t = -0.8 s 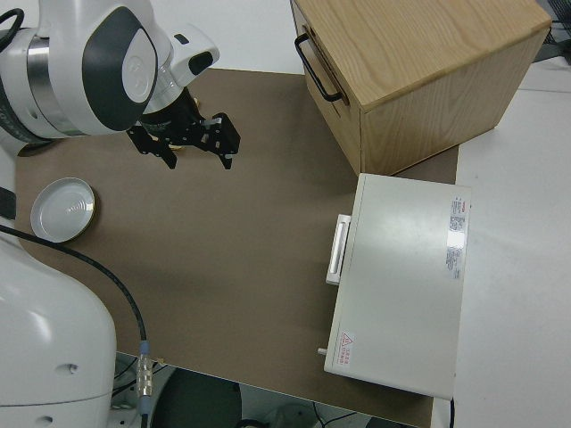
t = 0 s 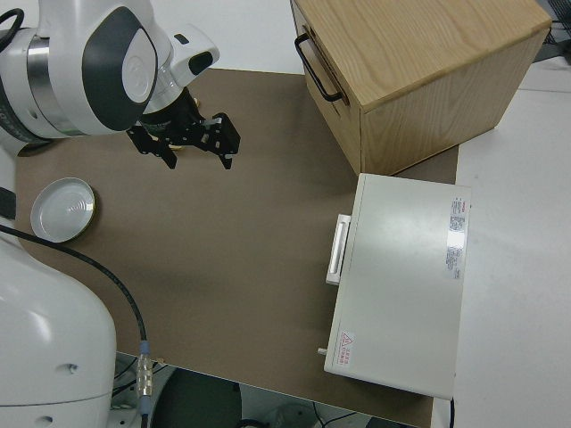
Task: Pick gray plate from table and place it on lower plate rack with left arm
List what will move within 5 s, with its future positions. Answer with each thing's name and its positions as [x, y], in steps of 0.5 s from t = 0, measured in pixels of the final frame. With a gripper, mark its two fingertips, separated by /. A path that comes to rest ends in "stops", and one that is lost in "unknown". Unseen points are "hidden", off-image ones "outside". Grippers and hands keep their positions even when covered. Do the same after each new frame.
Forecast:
gray plate: [62, 210] [62, 210] [62, 210] [62, 210] [62, 210] [61, 210] [45, 201] [28, 191] [15, 185] hidden hidden
left gripper: outside outside outside [29, 200]/[4, 205] [44, 213]/[18, 216] [36, 215]/[30, 214] outside outside outside outside outside

